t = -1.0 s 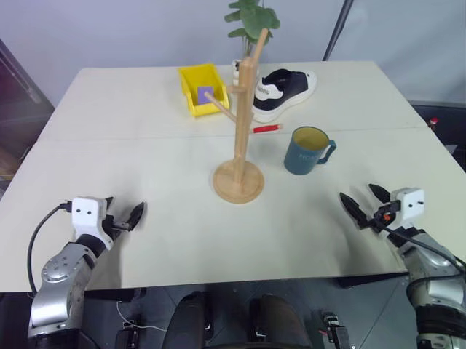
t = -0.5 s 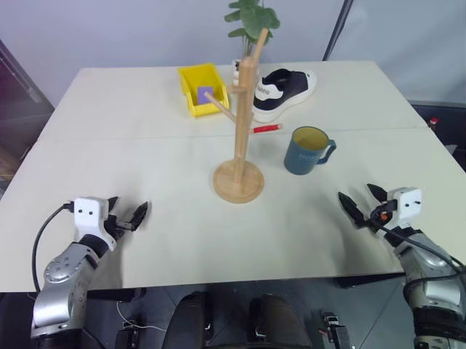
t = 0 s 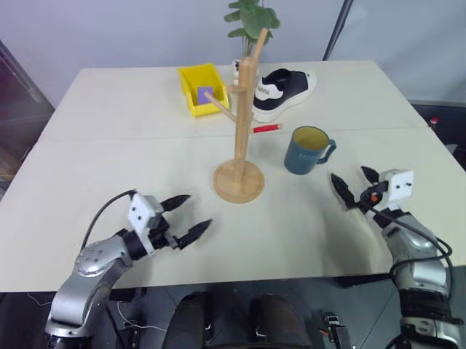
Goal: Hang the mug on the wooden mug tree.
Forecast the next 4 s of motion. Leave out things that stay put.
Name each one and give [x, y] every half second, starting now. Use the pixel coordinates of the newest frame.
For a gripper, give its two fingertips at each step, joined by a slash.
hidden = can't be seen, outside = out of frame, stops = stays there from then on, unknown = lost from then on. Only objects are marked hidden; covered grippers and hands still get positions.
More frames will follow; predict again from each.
teal mug with yellow interior: [308, 151] [308, 151] [308, 151] [304, 149] [304, 155] [290, 160] [277, 157] [264, 149] [258, 154]
left gripper: [191, 196]/[212, 220] [211, 190]/[231, 220] [222, 187]/[242, 219] [221, 187]/[241, 218] [220, 187]/[240, 219] [209, 179]/[228, 209] [201, 168]/[221, 197] [199, 165]/[220, 194] [203, 156]/[224, 188]
right gripper: [331, 173]/[361, 166] [327, 162]/[357, 154] [321, 157]/[350, 149] [315, 157]/[337, 149] [317, 155]/[325, 151] [307, 146]/[312, 141] [296, 136]/[299, 130] [281, 126]/[284, 120] [271, 132]/[274, 127]

